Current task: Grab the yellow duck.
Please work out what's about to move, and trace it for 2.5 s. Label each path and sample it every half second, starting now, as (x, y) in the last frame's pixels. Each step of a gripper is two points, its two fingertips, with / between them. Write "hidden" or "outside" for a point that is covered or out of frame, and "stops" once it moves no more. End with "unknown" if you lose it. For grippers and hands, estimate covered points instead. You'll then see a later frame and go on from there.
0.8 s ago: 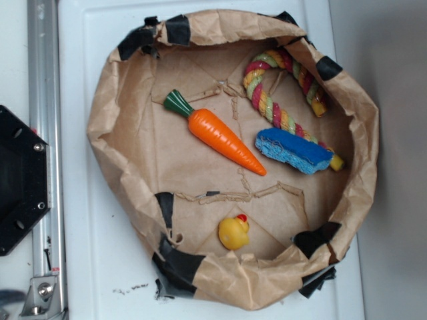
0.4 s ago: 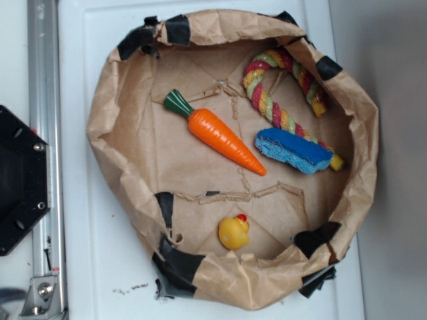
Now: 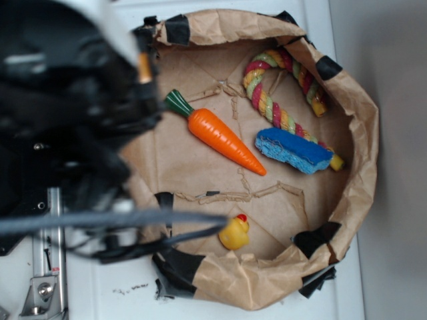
black robot gripper: (123, 207)/(153, 120) (153, 220)/(183, 149) (182, 234)/(213, 178) (211, 247)/(242, 208) (231, 237)/(271, 204) (246, 223)/(294, 195)

